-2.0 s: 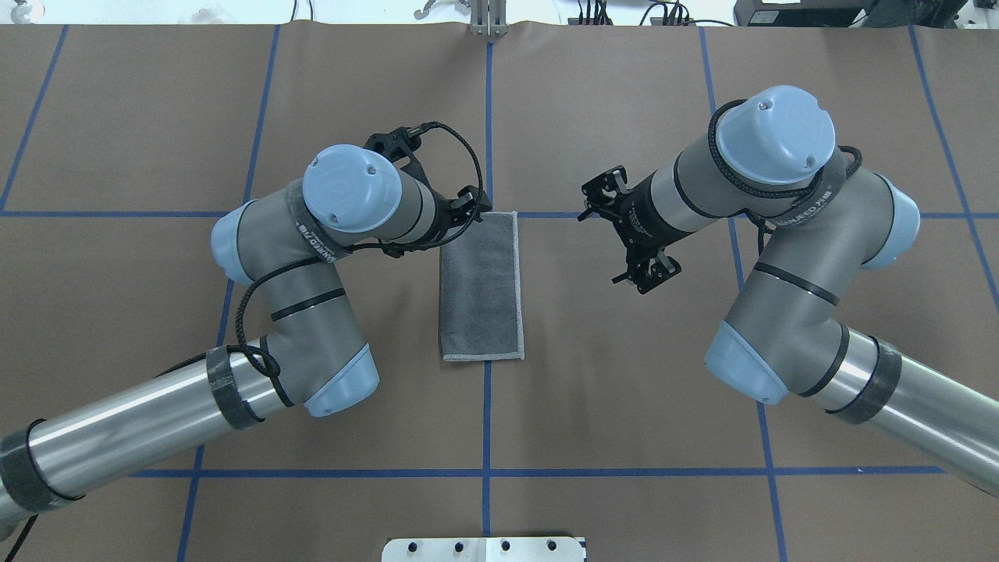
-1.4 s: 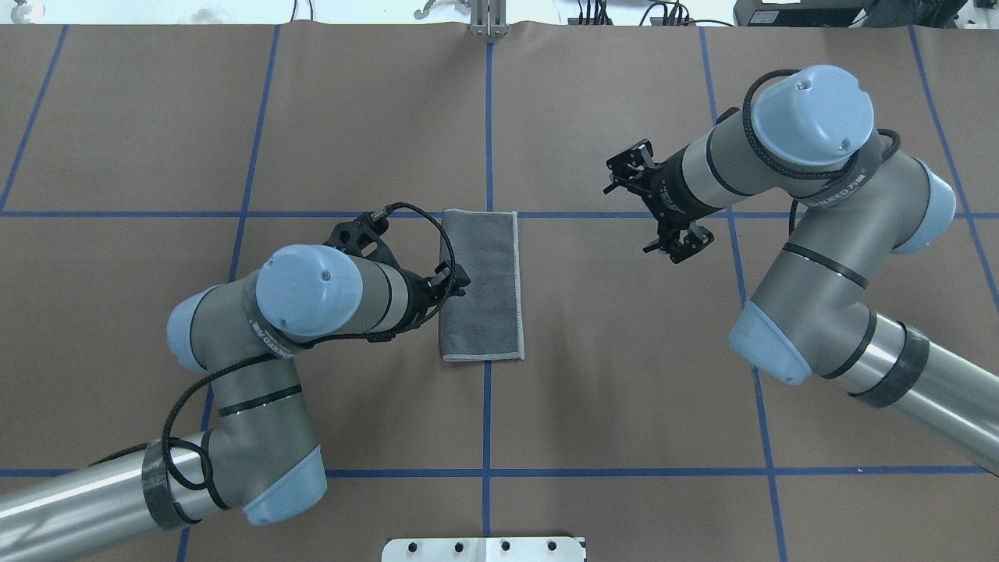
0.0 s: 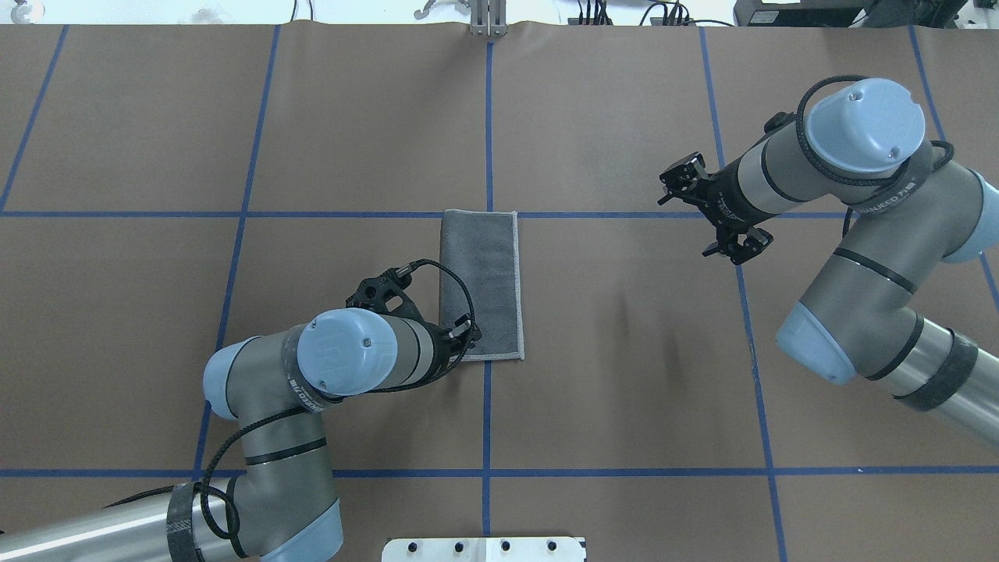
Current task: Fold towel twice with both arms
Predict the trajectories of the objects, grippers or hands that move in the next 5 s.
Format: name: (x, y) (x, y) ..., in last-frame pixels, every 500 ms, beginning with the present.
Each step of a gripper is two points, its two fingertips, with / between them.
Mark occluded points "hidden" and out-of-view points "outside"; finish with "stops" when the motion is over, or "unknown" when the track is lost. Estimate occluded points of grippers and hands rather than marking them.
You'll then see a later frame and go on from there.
gray towel with pink inner side: (481, 286) (481, 286) (481, 286) (481, 284) (481, 279) (481, 263) (482, 244) (476, 236) (475, 227) stops
robot's left gripper: (442, 363)/(471, 343) (444, 362)/(470, 344) (447, 358)/(467, 344) (458, 349)/(459, 349) (464, 328)/(465, 327) (478, 255)/(479, 254) (469, 215)/(470, 214) (468, 199)/(469, 199) (456, 183)/(461, 178) (437, 176)/(472, 143) (446, 206)/(486, 170)

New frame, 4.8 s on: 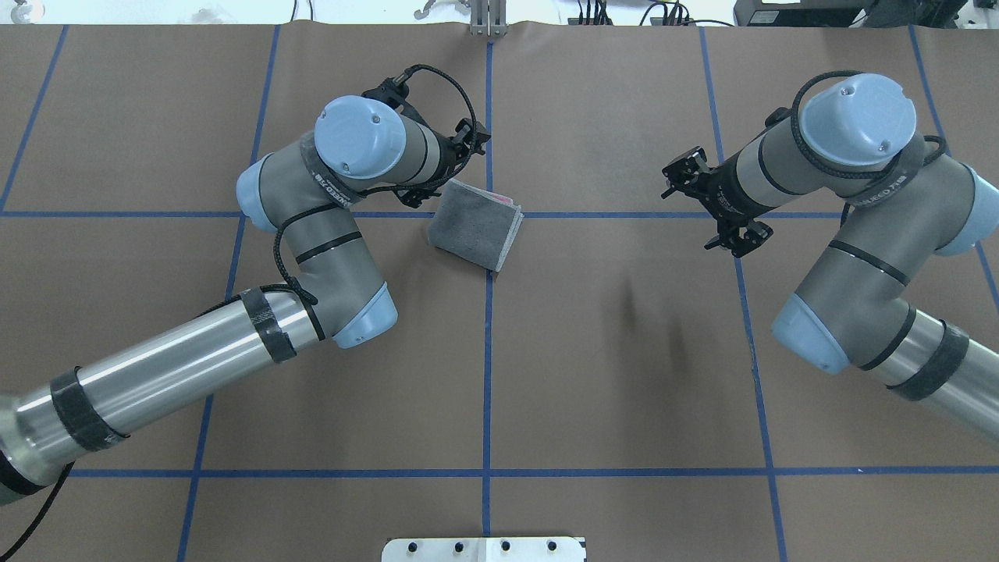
gray towel with pink inner side: (475, 225) (475, 225) (459, 233) stops
robot's left gripper: (439, 191)/(479, 153) (448, 220)/(488, 185) (430, 238)/(469, 204) (436, 234)/(476, 198) (405, 232)/(447, 194) (294, 211)/(351, 186) (103, 179)/(172, 188) outside outside outside outside
robot's right gripper: (668, 196)/(708, 242) (674, 187)/(713, 234) (674, 187)/(713, 234) (674, 186)/(714, 233) (684, 174)/(723, 223) (730, 153)/(779, 192) (839, 130)/(905, 143) (956, 149)/outside outside outside outside

